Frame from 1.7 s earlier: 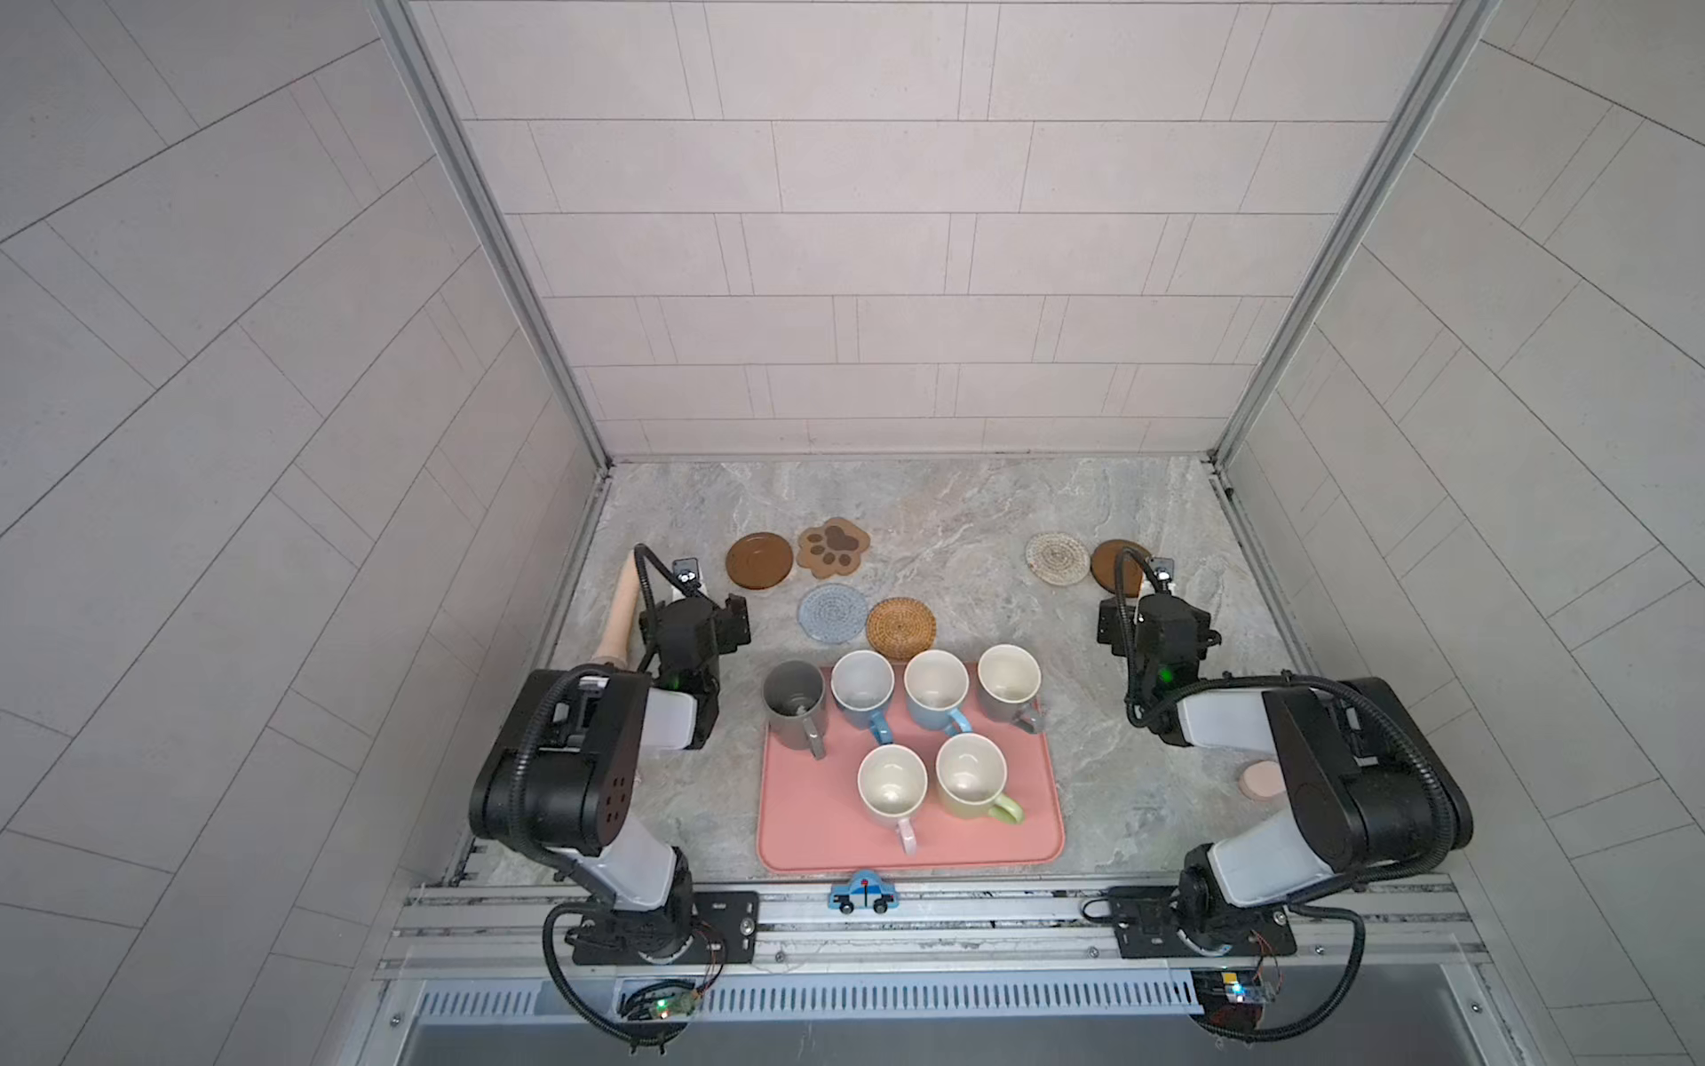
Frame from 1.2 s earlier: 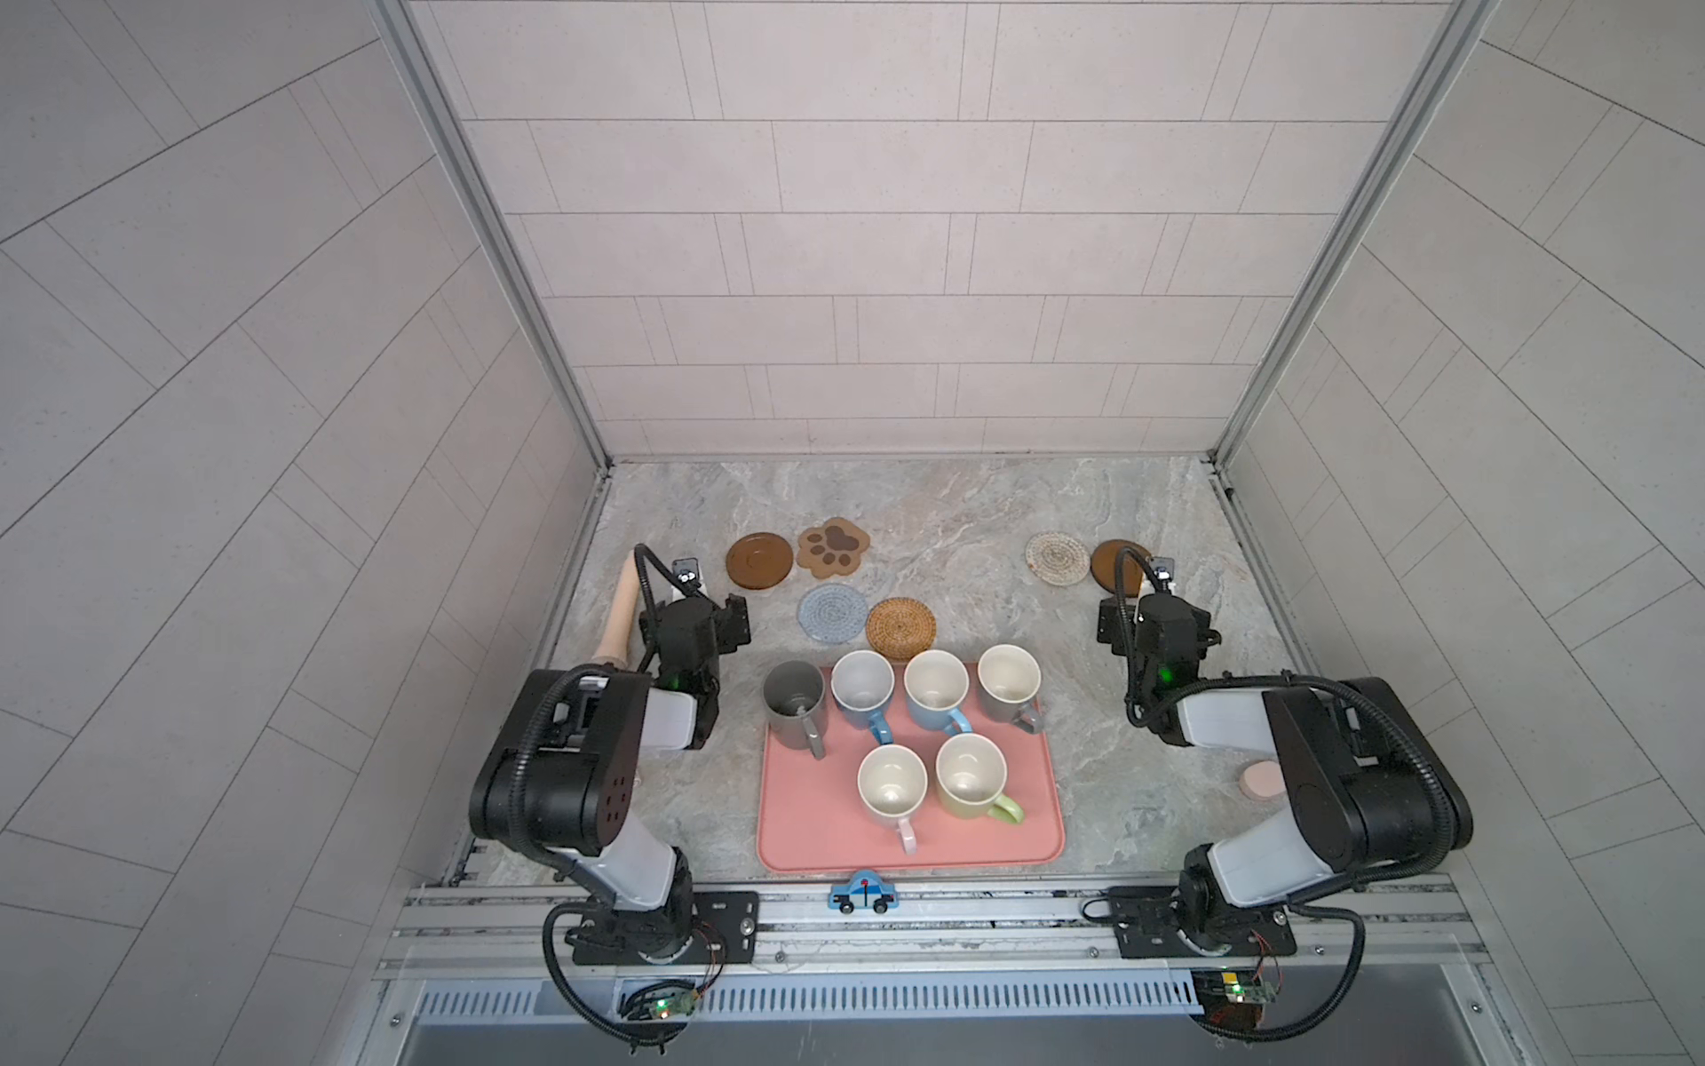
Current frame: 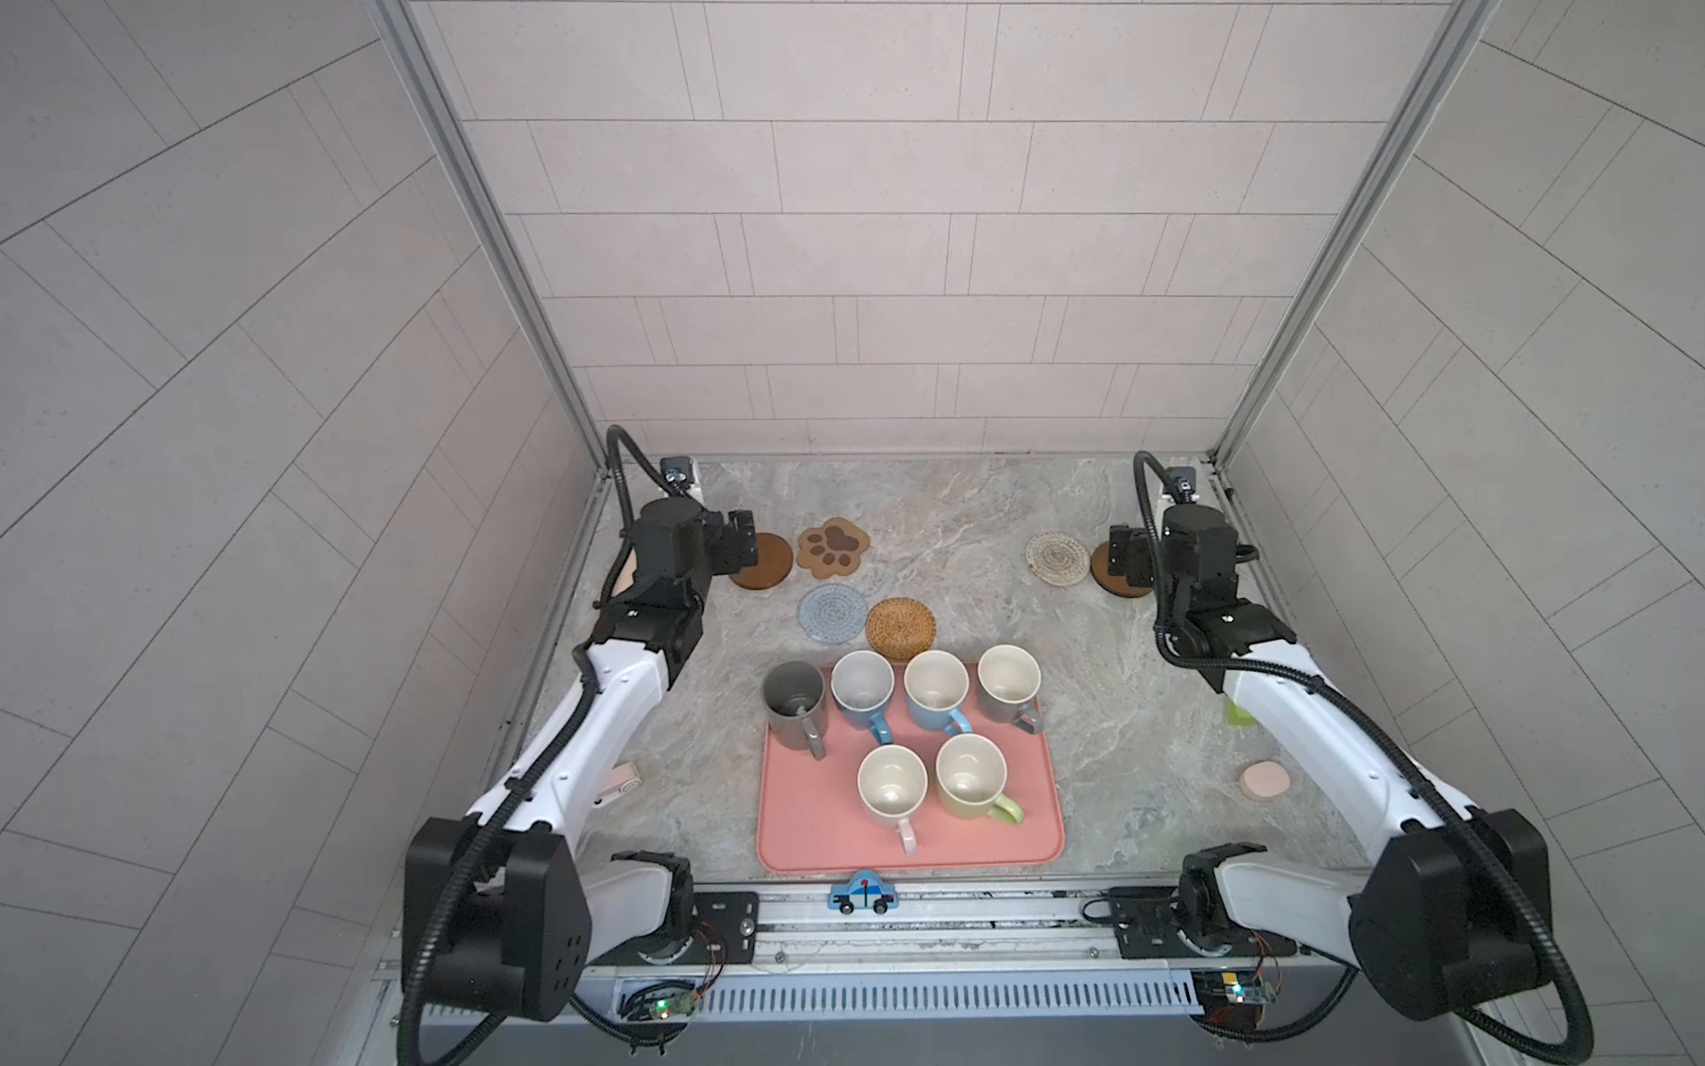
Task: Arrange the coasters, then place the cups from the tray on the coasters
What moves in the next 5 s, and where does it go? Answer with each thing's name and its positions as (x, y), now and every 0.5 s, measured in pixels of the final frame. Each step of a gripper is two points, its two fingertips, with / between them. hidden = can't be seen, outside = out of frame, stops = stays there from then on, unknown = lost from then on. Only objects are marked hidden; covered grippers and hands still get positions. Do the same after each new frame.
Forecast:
round dark brown coaster: (759, 560) (759, 560) (759, 560) (759, 560) (759, 560) (759, 560) (759, 560) (765, 560) (790, 555) (824, 548) (838, 546)
paw-shaped cork coaster: (831, 546) (831, 546) (831, 546) (831, 546) (831, 546) (831, 546) (831, 546) (835, 546) (858, 543) (890, 537) (905, 536)
left gripper: (690, 578)/(706, 578) (730, 565)/(744, 565) (770, 552)/(782, 552) (798, 543)/(809, 543) (785, 549)/(795, 549) (777, 551)/(787, 551) (766, 554)/(777, 554) (768, 554)/(778, 554) (790, 551)/(800, 551) (824, 545)/(834, 545) (838, 544)/(849, 544)
right gripper: (1151, 586)/(1167, 586) (1124, 578)/(1138, 578) (1098, 569)/(1110, 569) (1074, 564)/(1085, 564) (1066, 567)/(1077, 567) (1064, 566)/(1075, 566) (1065, 568)/(1075, 568) (1062, 570)/(1073, 570) (1064, 578)/(1074, 578) (1070, 589)/(1081, 589) (1074, 594)/(1084, 594)

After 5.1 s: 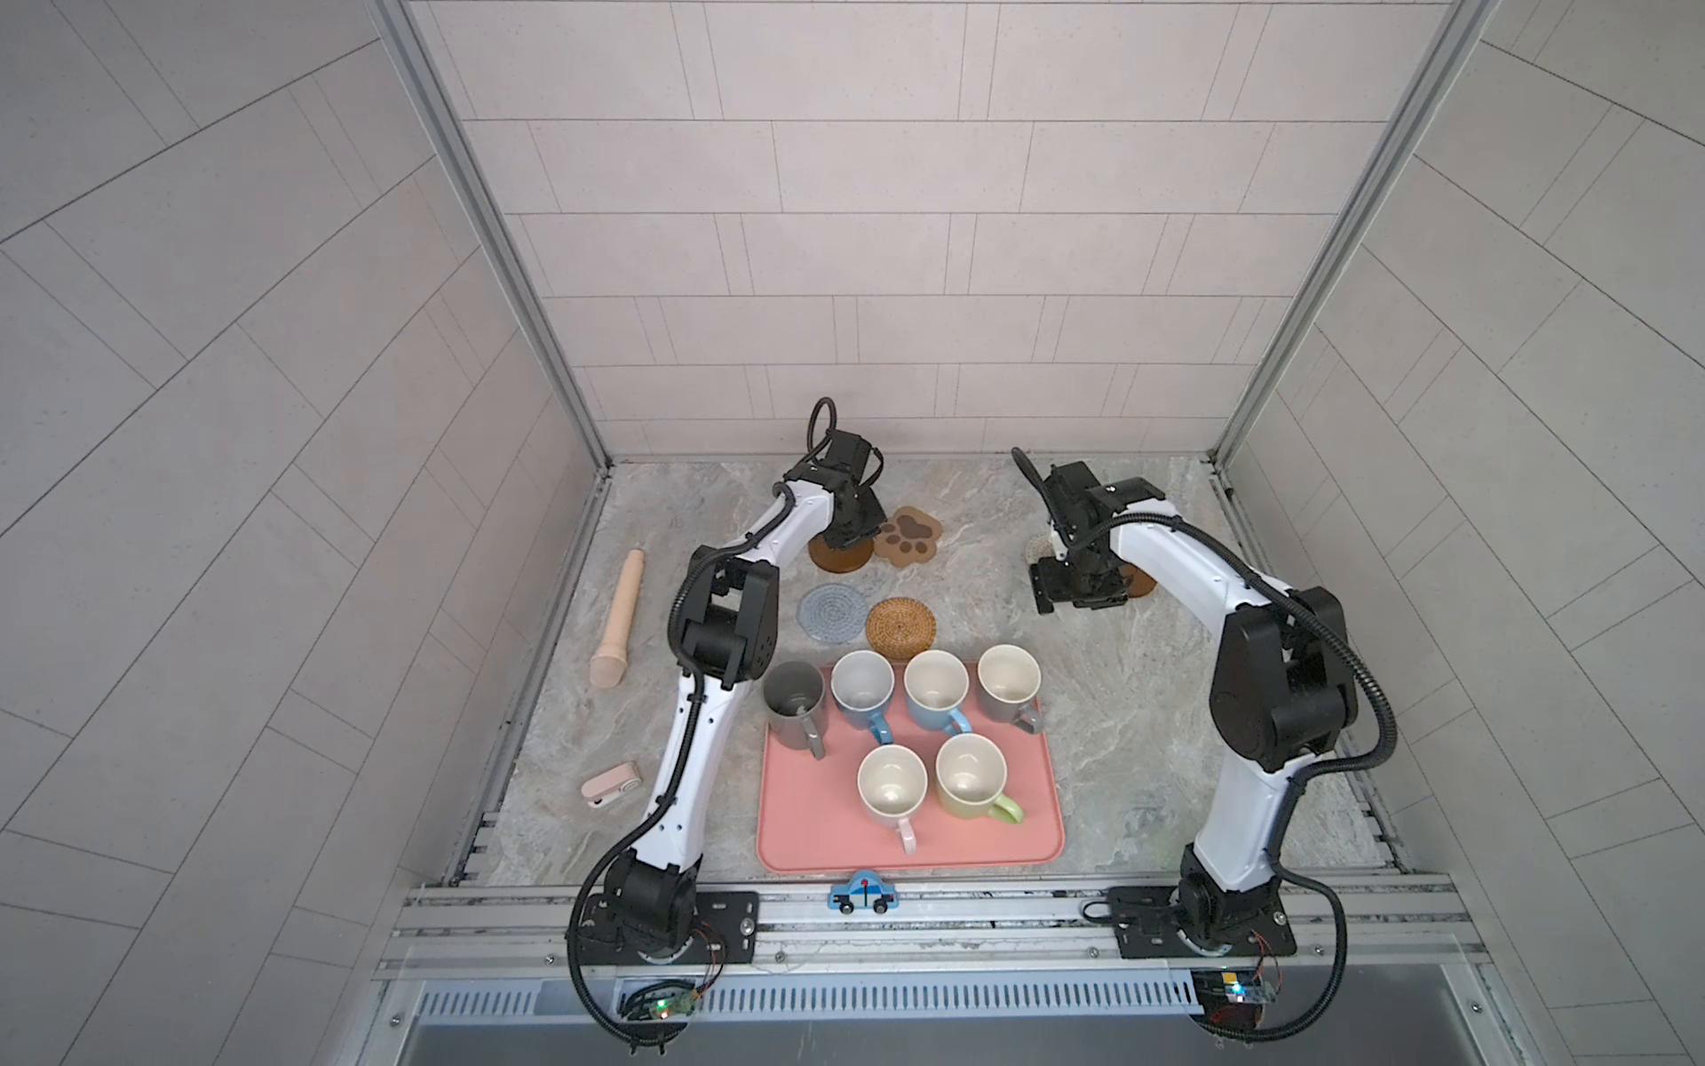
right gripper: (1074, 594)/(1084, 594) (1071, 589)/(1082, 589) (1071, 589)/(1082, 589) (1071, 590)/(1082, 590) (1071, 593)/(1082, 593) (1071, 596)/(1082, 596) (1071, 597)/(1082, 597) (1066, 588)/(1077, 588) (1056, 569)/(1067, 569) (1052, 553)/(1062, 553) (1056, 548)/(1067, 548)

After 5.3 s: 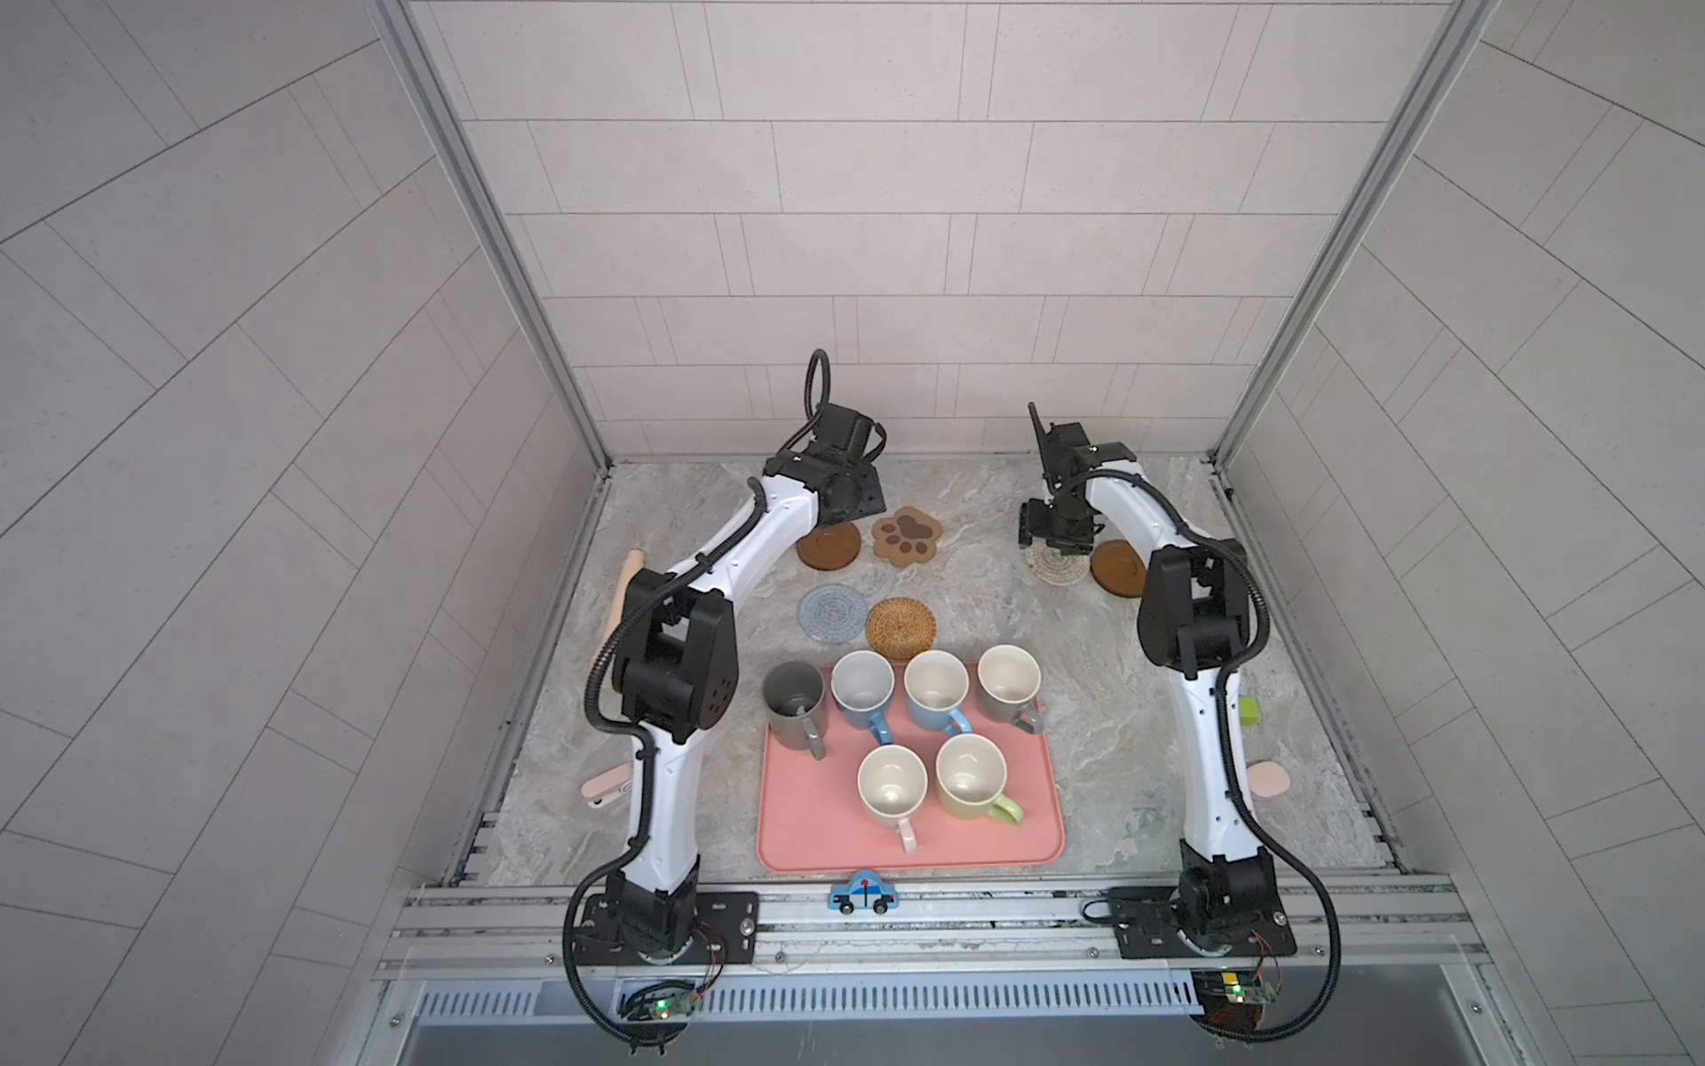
round cream coaster: (1058, 560) (1058, 560) (1031, 552) (999, 546) (988, 544) stops
right gripper: (1058, 552)/(1068, 552) (1058, 552)/(1068, 552) (1033, 546)/(1044, 546) (1004, 540)/(1015, 540) (994, 538)/(1004, 538) stops

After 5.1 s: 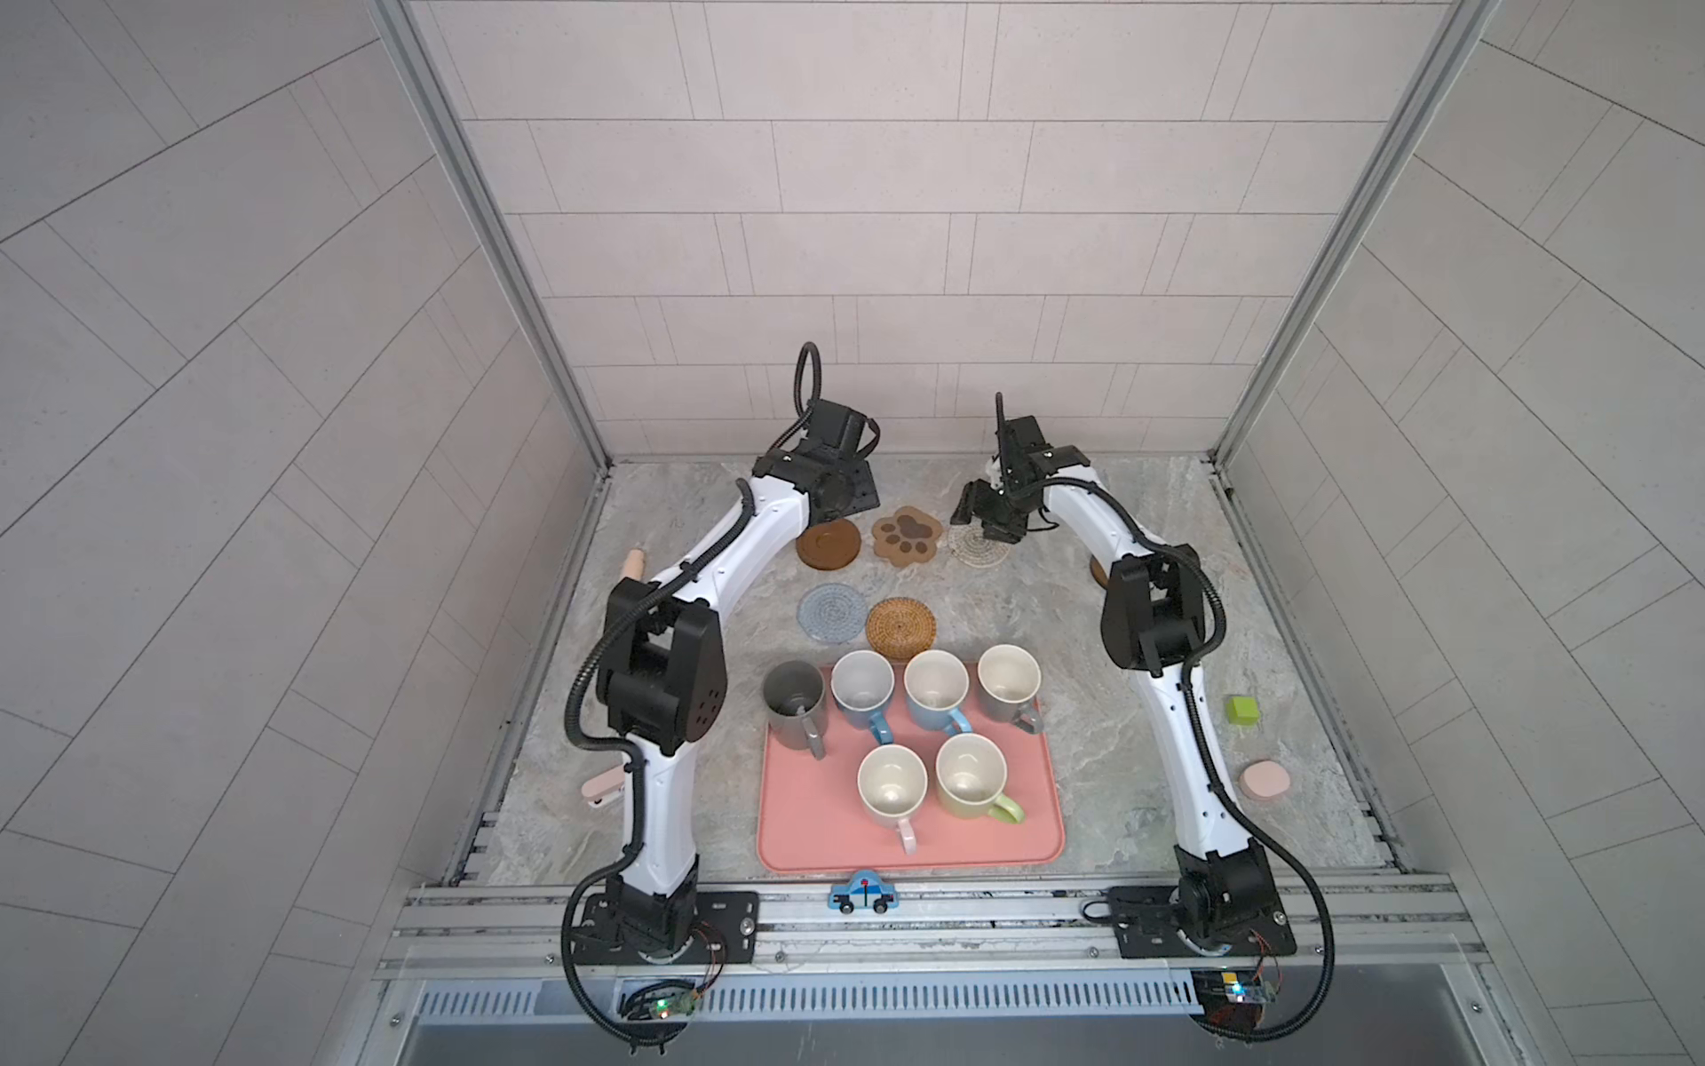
left gripper: (831, 520)/(842, 520) (834, 522)/(844, 522) (858, 543)/(869, 543) (884, 569)/(895, 569) (894, 590)/(904, 590) (895, 604)/(906, 604) stops
right gripper: (986, 538)/(996, 538) (988, 533)/(999, 533) (1005, 528)/(1016, 528) (1030, 545)/(1041, 545) (1050, 558)/(1060, 558) (1061, 562)/(1072, 562) (1064, 562)/(1074, 562) stops

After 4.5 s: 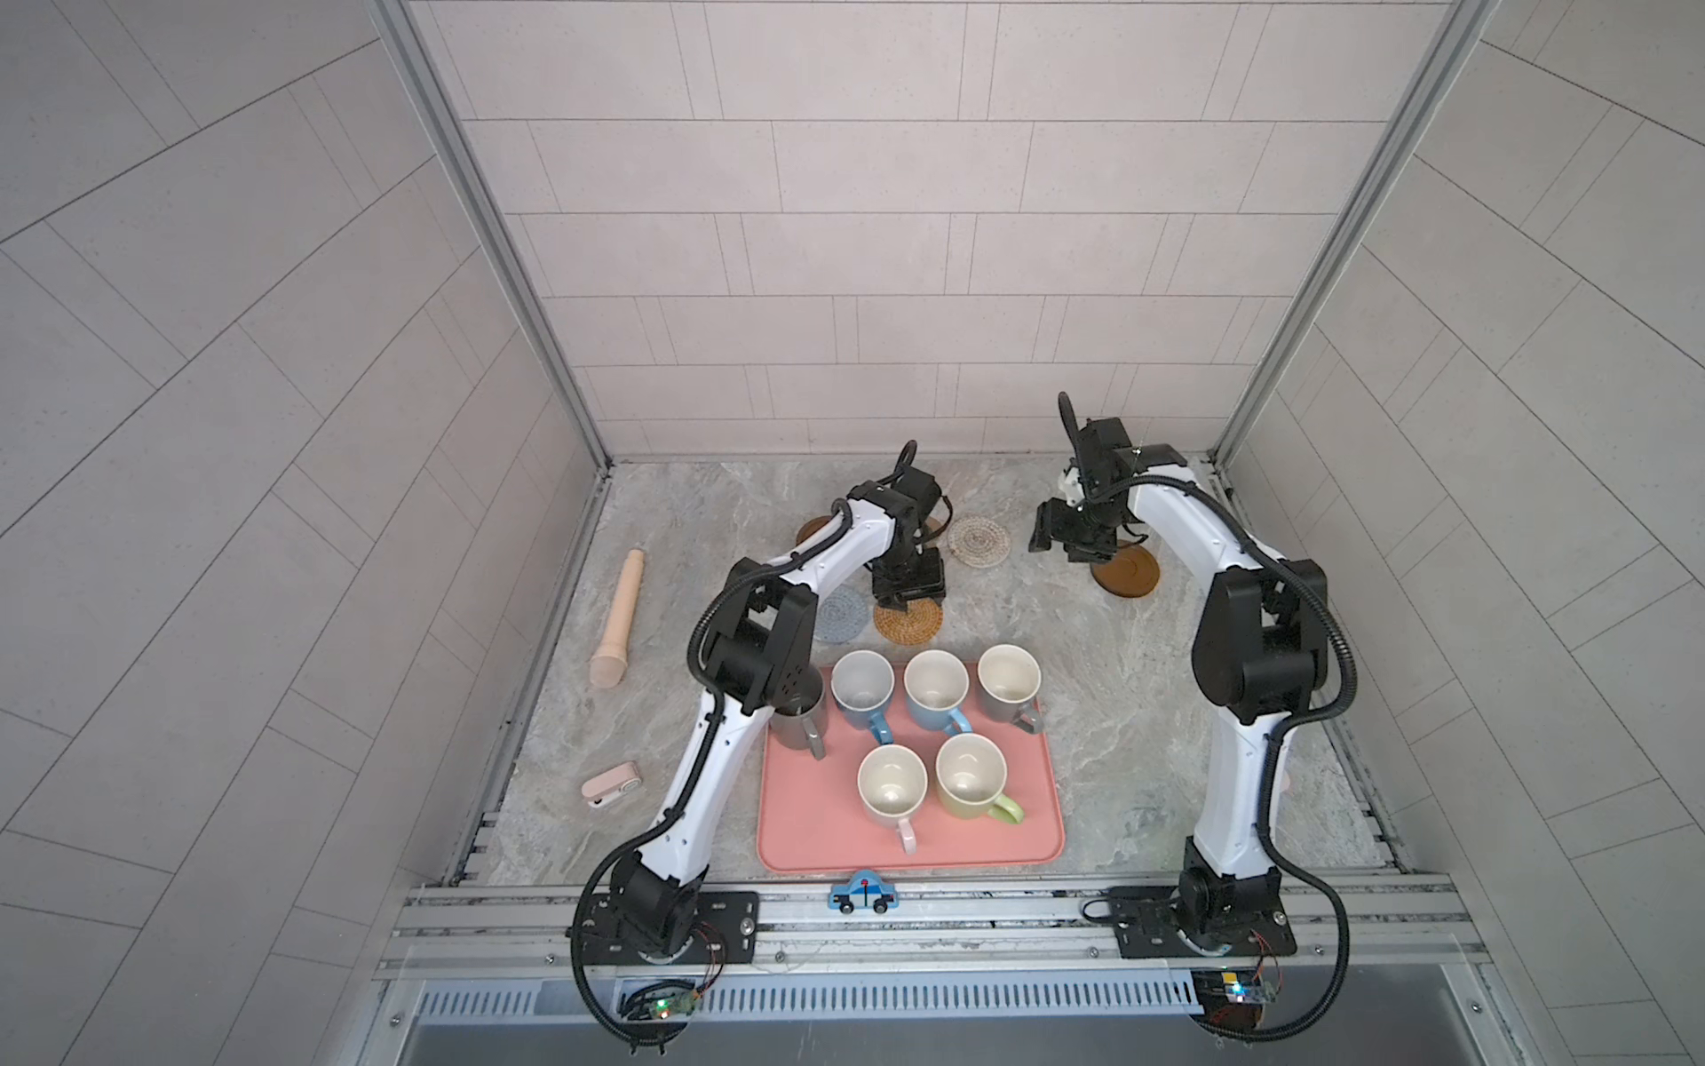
left gripper: (900, 610)/(911, 610) (900, 607)/(911, 607) (900, 603)/(911, 603) (890, 587)/(901, 587) (842, 590)/(853, 590) (831, 601)/(842, 601) (831, 611)/(841, 611) (828, 612)/(839, 612) (826, 607)/(836, 607) (825, 592)/(835, 592) (824, 576)/(834, 576)
right gripper: (1071, 554)/(1082, 554) (1071, 553)/(1082, 553) (1071, 552)/(1082, 552) (1073, 547)/(1084, 547) (1084, 546)/(1095, 546) (1087, 544)/(1098, 544) (1087, 541)/(1098, 541) (1087, 542)/(1098, 542) (1092, 544)/(1102, 544) (1103, 549)/(1114, 549) (1114, 553)/(1125, 553)

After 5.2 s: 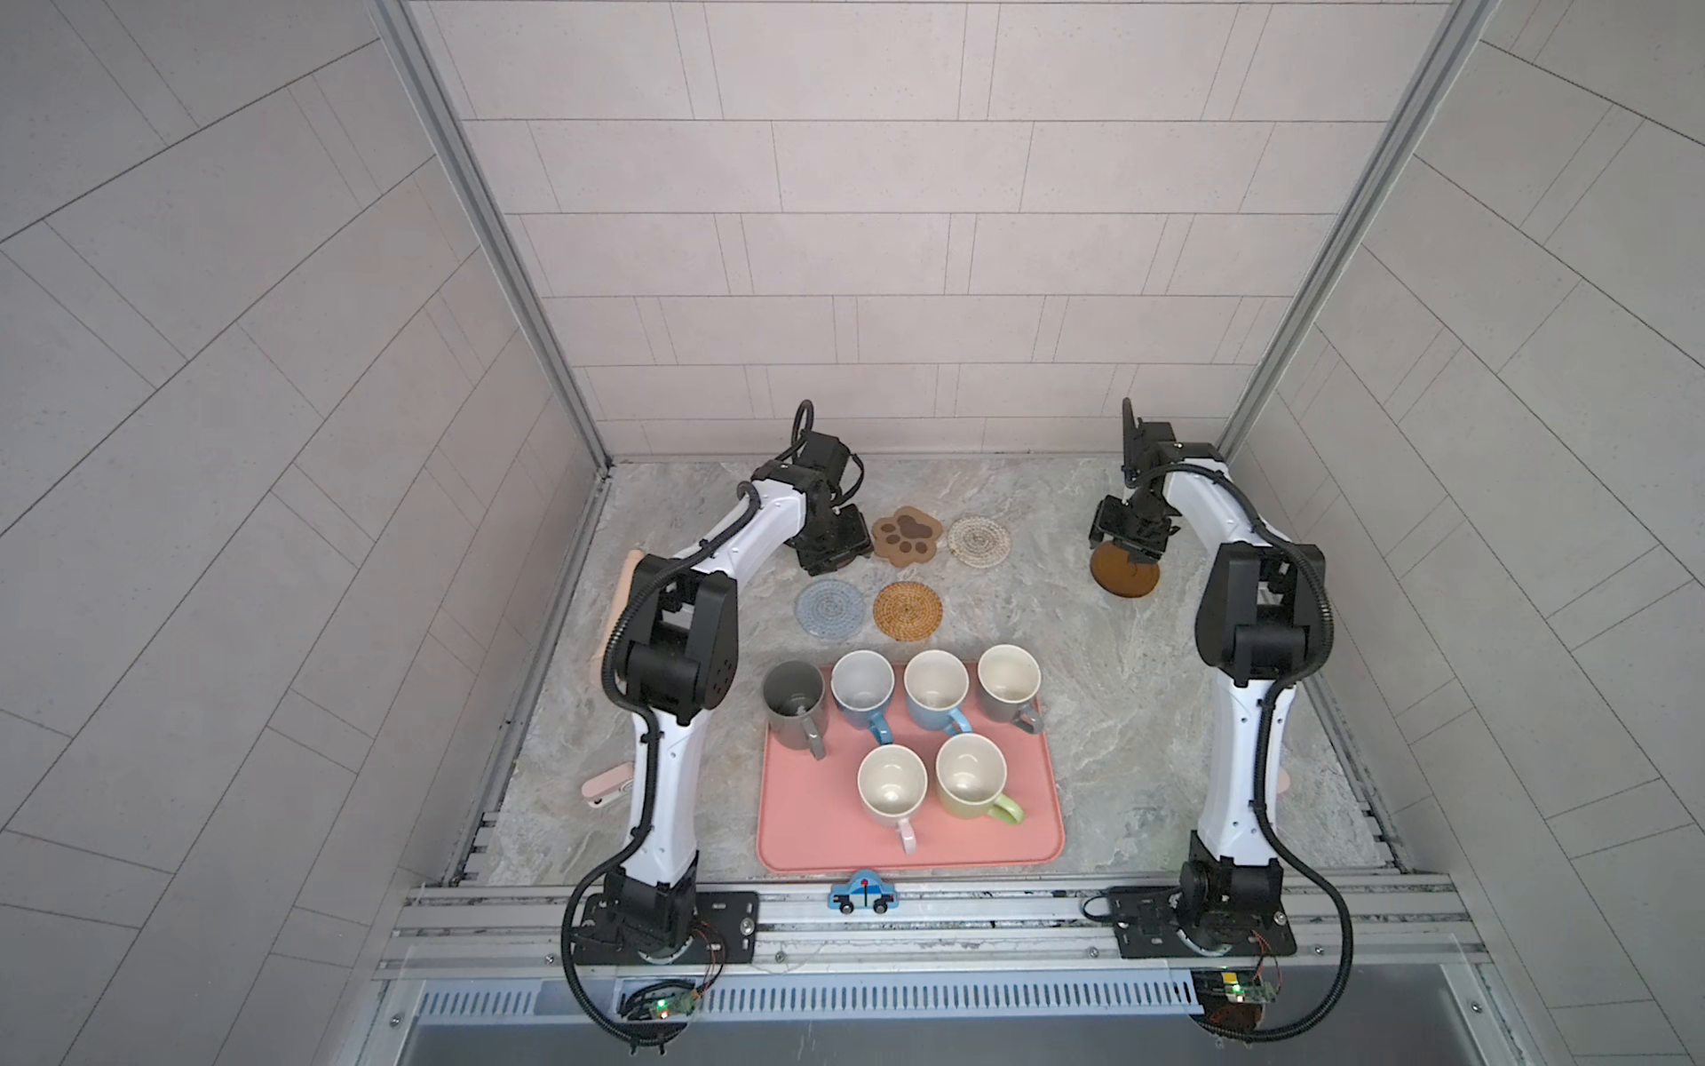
round dark brown coaster: (1124, 568) (1124, 568) (1124, 568) (1124, 568) (1124, 568) (1124, 568) (1124, 570) (1111, 587) (1067, 607) (1032, 617) (1006, 621)
right gripper: (1119, 554)/(1130, 554) (1120, 558)/(1131, 558) (1121, 561)/(1132, 561) (1122, 562)/(1132, 562) (1120, 564)/(1131, 564) (1119, 565)/(1130, 565) (1117, 567)/(1127, 567) (1103, 583)/(1114, 583) (1059, 599)/(1069, 599) (1024, 609)/(1034, 609) (999, 613)/(1009, 613)

